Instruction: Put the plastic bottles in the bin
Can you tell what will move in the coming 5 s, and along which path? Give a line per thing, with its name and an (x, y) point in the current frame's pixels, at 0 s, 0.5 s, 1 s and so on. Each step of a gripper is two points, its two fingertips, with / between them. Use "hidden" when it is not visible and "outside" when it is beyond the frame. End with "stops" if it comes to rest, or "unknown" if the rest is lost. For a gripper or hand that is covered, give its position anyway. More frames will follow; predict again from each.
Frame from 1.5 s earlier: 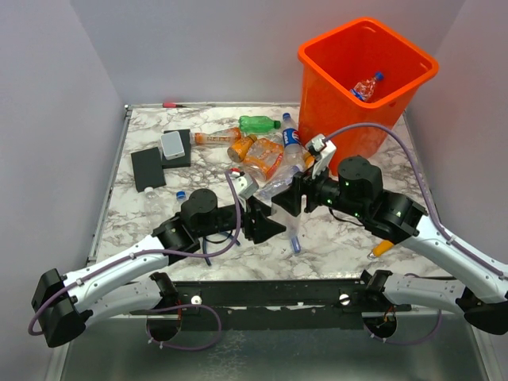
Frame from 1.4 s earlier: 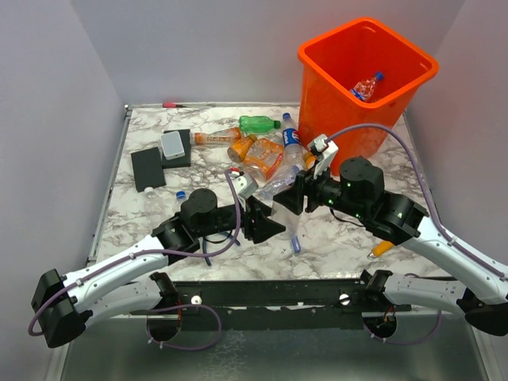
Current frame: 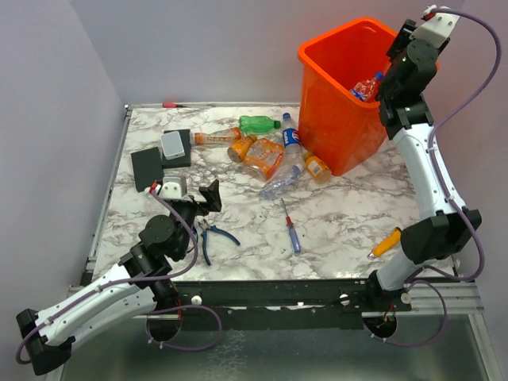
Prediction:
clear bottle with white cap: (281, 182) (281, 182) (281, 182) (281, 182) (281, 182) (285, 180) (283, 177) (273, 173) (268, 183) stops
large bottle with orange label: (264, 157) (264, 157) (264, 157) (264, 157) (264, 157) (264, 156) (258, 155) (255, 155) stops
robot's left gripper: (187, 178)/(218, 179) (194, 179)/(224, 183) (199, 181)/(229, 185) (245, 195)/(268, 210) (265, 190)/(283, 205) (266, 186)/(276, 194) (257, 186)/(266, 192) (253, 190)/(261, 195) (248, 194)/(254, 199) (250, 196)/(254, 199) (252, 198)/(255, 202)
robot's right gripper: (409, 33)/(427, 41) (384, 51)/(409, 64) (371, 87)/(395, 87) (324, 198)/(339, 200) (323, 211)/(336, 215) (325, 210)/(338, 214) (325, 207)/(339, 210) (316, 187)/(326, 183) (292, 187)/(299, 188) (279, 174)/(285, 174) (263, 173)/(264, 170)

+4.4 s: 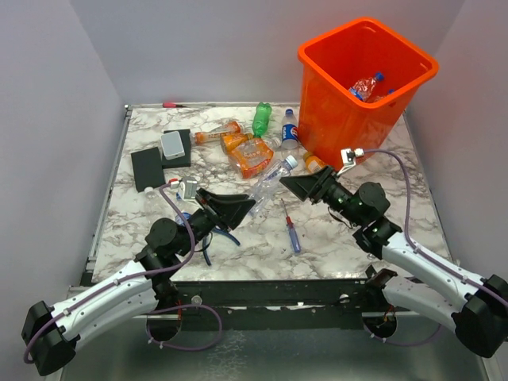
clear bottle with white cap: (271, 183) (267, 182) (269, 180) (273, 178) (273, 177) (274, 176) (298, 148) (337, 102) (366, 58) hidden hidden
robot's left gripper: (250, 196)/(254, 199) (252, 198)/(255, 201) (248, 195)/(259, 207) (275, 189)/(286, 207) (283, 195)/(286, 200) (285, 195)/(288, 199) (285, 195)/(288, 200) (241, 165)/(264, 178) (186, 181)/(215, 180) (184, 182)/(213, 180) (187, 183)/(217, 182)
robot's right gripper: (282, 177)/(289, 178) (264, 172)/(267, 168) (265, 173)/(266, 169) (272, 181)/(275, 174) (270, 186)/(276, 173) (282, 154)/(293, 141) (276, 152)/(280, 148) (323, 91)/(332, 87) (392, 5)/(404, 8) (419, 21)/(427, 27) (371, 59)/(388, 67)

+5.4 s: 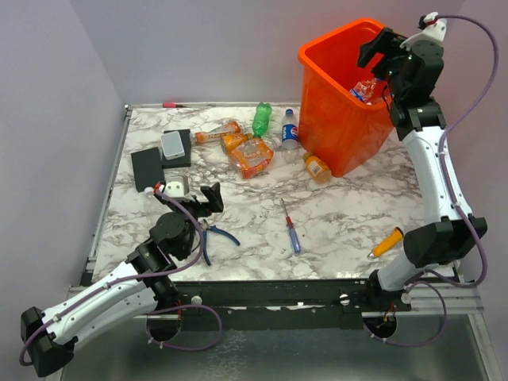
water bottle with blue label: (186, 224) (186, 224) (186, 224) (186, 224) (187, 224) (193, 213) (229, 167) (261, 195) (267, 194) (267, 194) (279, 175)
robot's left gripper: (188, 183)/(218, 182) (193, 182)/(223, 181) (178, 186)/(203, 177) (172, 210)/(196, 198) (174, 226)/(197, 216) (183, 220)/(193, 215) (229, 163)/(240, 164) (262, 198)/(270, 206) (269, 196)/(276, 205) (267, 194)/(275, 202) (261, 187)/(279, 207)
robot's right gripper: (361, 45)/(388, 55) (314, 119)/(330, 108) (298, 191)/(311, 189) (297, 196)/(310, 193) (297, 197)/(310, 194) (297, 196)/(310, 193) (298, 172)/(310, 163) (279, 178)/(293, 168) (272, 166)/(281, 163) (267, 171)/(274, 169) (267, 171)/(272, 170)

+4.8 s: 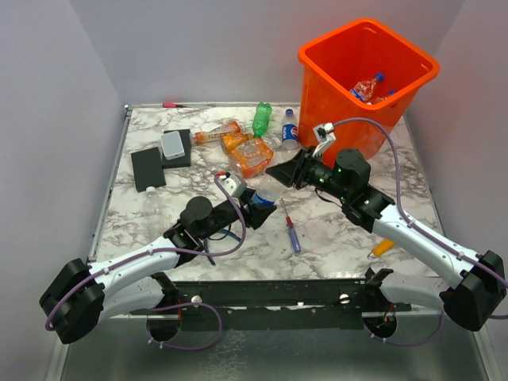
water bottle with blue label: (267, 194) (298, 146) (330, 112) (364, 88) (378, 79) (369, 90) stops
robot's left gripper: (265, 192)/(276, 205) (243, 175)/(266, 191) (211, 172)/(239, 176) (206, 174)/(235, 176) (207, 173)/(236, 175) (209, 174)/(238, 176) (210, 175)/(239, 177) (211, 173)/(240, 174) (229, 160)/(256, 169) (247, 148)/(265, 164) (249, 155)/(262, 169)
robot's right gripper: (267, 170)/(272, 169) (282, 147)/(289, 144) (391, 22)/(405, 24) (420, 23)/(430, 28) (392, 45)/(407, 53) (386, 23)/(414, 38) (375, 66)/(400, 79) (337, 116)/(357, 111) (321, 183)/(337, 181) (323, 194)/(340, 193) (321, 194)/(338, 194)

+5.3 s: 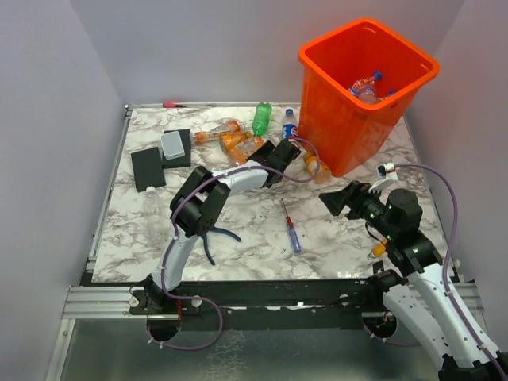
large bottle with orange label: (249, 152) (241, 156) (245, 172) (260, 191) (271, 200) (277, 202) (277, 201) (278, 200) (273, 202) (275, 213) (283, 218)
robot's left gripper: (250, 159)/(260, 169) (252, 165)/(256, 170) (245, 166)/(252, 169) (261, 196)/(266, 199) (264, 202)/(267, 205) (267, 204)/(269, 208) (266, 204)/(268, 208) (259, 192)/(273, 206) (266, 194)/(274, 201) (269, 206)/(274, 211) (275, 210)/(276, 216)
robot's right gripper: (321, 194)/(338, 194) (323, 187)/(340, 187) (327, 180)/(345, 178) (311, 195)/(325, 196) (306, 188)/(314, 186) (293, 158)/(303, 155) (278, 165)/(282, 163) (277, 162)/(282, 161) (276, 168)/(282, 167) (276, 173)/(292, 168) (280, 180)/(290, 172)

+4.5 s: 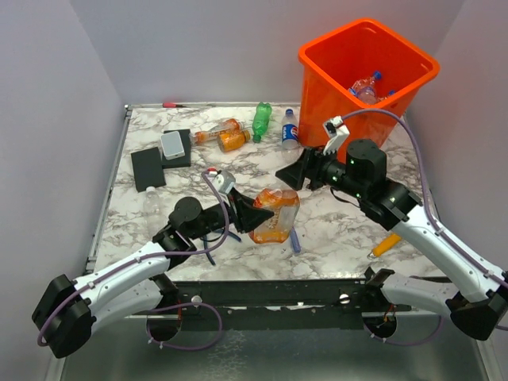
large bottle with orange label: (275, 213) (283, 218) (325, 145) (349, 98) (348, 87) (346, 77) hidden (335, 93) stops
robot's left gripper: (270, 206)/(274, 212) (275, 210)/(276, 216) (266, 197)/(274, 214) (207, 171)/(235, 179) (202, 177)/(231, 184) (204, 179)/(233, 186) (207, 180)/(235, 188) (209, 181)/(237, 188) (211, 182)/(239, 189) (242, 178)/(266, 176) (282, 183)/(301, 172)
robot's right gripper: (277, 173)/(292, 169) (280, 180)/(290, 173) (288, 165)/(292, 162) (419, 7)/(431, 11) (388, 30)/(396, 33) (350, 54)/(358, 56) (336, 72)/(344, 73) (329, 57)/(356, 63) (334, 91)/(357, 83) (324, 192)/(341, 189) (333, 195)/(352, 201)

